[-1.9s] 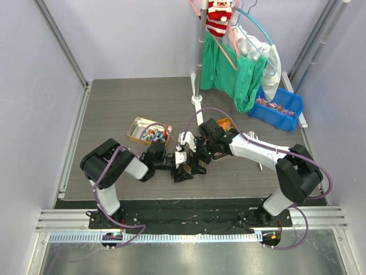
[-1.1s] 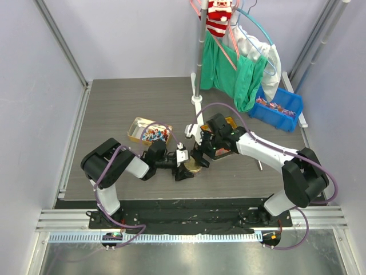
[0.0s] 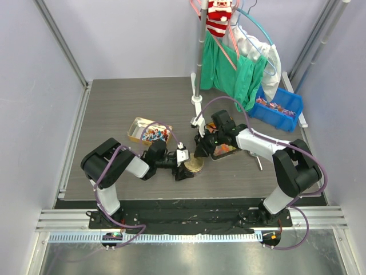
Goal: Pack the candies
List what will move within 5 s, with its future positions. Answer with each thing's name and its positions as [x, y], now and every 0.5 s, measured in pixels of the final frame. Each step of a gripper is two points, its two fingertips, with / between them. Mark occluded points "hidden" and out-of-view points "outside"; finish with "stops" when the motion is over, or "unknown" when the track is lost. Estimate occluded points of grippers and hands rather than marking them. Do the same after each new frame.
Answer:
robot's right gripper: [195, 156]/[196, 152] [195, 153]/[196, 152] [190, 161]/[190, 161] [195, 167]/[195, 167] [193, 167]/[193, 167] [194, 164]/[194, 164] [193, 167]/[193, 167] [194, 153]/[195, 150] [193, 149]/[195, 145] [192, 153]/[194, 150] [194, 152]/[194, 151]

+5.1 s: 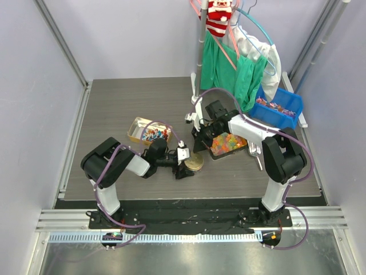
robot's right gripper: [194, 152]/[194, 151] [195, 153]/[196, 151] [196, 153]/[196, 152] [199, 156]/[199, 155] [206, 168]/[206, 168] [198, 153]/[199, 148] [191, 153]/[193, 148] [192, 154]/[193, 150] [194, 153]/[194, 152] [197, 155]/[197, 154] [199, 156]/[199, 156]

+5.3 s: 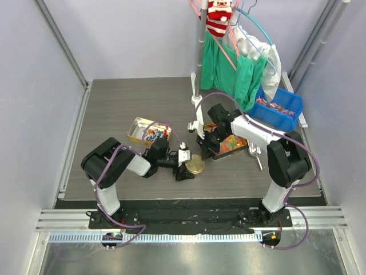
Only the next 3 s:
robot's left gripper: [193, 160]/[194, 176] [193, 158]/[194, 174] [192, 157]/[194, 173] [192, 156]/[194, 174] [192, 159]/[185, 176] [180, 142]/[176, 160] [136, 96]/[155, 115]
robot's right gripper: [202, 160]/[202, 160] [204, 173]/[204, 173] [206, 166]/[207, 152] [218, 154]/[224, 134] [217, 150]/[224, 130] [217, 142]/[227, 123] [232, 115]/[252, 98]

